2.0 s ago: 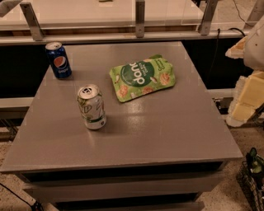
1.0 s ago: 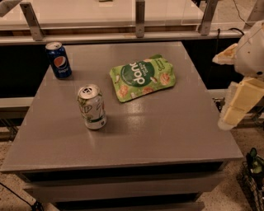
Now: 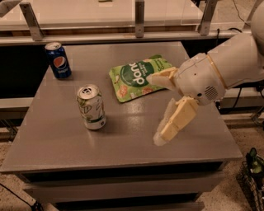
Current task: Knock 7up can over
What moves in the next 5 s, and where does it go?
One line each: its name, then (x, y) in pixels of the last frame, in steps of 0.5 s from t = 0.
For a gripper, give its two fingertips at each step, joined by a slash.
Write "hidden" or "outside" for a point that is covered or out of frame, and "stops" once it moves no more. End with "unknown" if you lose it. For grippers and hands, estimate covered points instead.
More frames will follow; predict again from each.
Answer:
robot gripper: (147, 79)/(157, 143) (126, 79)/(136, 144) (121, 74)/(131, 137) (113, 72)/(123, 133) (104, 71)/(115, 129) (97, 72)/(109, 127) (93, 78)/(104, 132) (91, 82)/(102, 134) (88, 83)/(100, 136) (86, 85)/(96, 137) (82, 90)/(90, 136)

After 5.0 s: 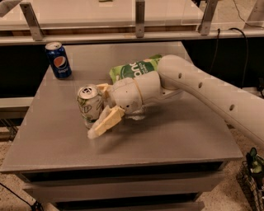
7up can: (92, 107) (88, 112) (86, 114) (86, 114) (90, 105) (101, 90) (120, 80) (148, 82) (163, 90) (174, 97) (173, 98)
robot gripper: (82, 90)/(90, 136) (79, 98)/(82, 135) (78, 103)/(79, 133) (78, 108)/(78, 130) (81, 100)/(82, 121) (93, 87)/(96, 107) (113, 78)/(118, 99) (144, 80)/(148, 100) (162, 86)/(165, 107) (174, 92)/(177, 113) (171, 89)/(175, 117)

